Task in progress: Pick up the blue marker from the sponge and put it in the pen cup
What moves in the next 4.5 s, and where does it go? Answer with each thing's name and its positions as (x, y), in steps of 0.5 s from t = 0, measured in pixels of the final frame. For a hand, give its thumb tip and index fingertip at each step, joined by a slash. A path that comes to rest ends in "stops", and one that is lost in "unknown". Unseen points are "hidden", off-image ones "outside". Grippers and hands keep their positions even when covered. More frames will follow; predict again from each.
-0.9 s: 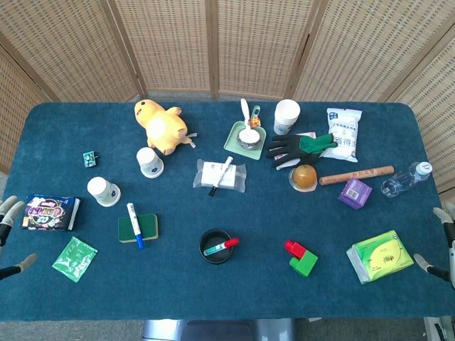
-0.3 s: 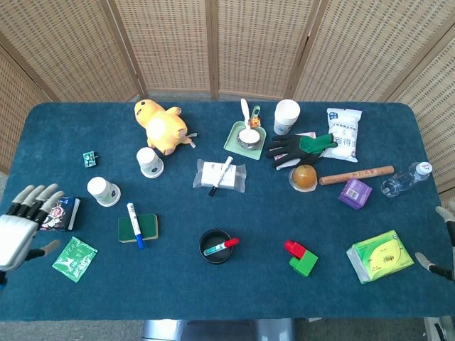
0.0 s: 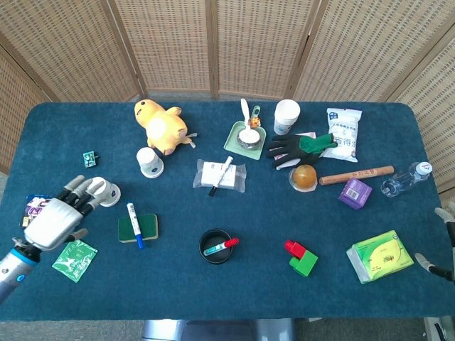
white marker with blue cap: (136, 226) (136, 226) (136, 226) (136, 226) (137, 226) (140, 225) (153, 226) (182, 243) (208, 252) (216, 249)
left five-fingered robot hand: (87, 231)/(106, 194) (127, 211)/(135, 191) (143, 216)/(153, 196) (147, 225)/(153, 213) (148, 231)/(154, 223) (142, 236)/(151, 225) (150, 237)/(156, 227) (177, 254)/(183, 239) (201, 262)/(207, 247) (208, 257)/(213, 242)
right five-fingered robot hand: (417, 255)/(436, 210) (417, 255)/(438, 210) (419, 256)/(440, 210) (422, 255)/(444, 211) (423, 255)/(445, 211) (423, 256)/(443, 212) stops

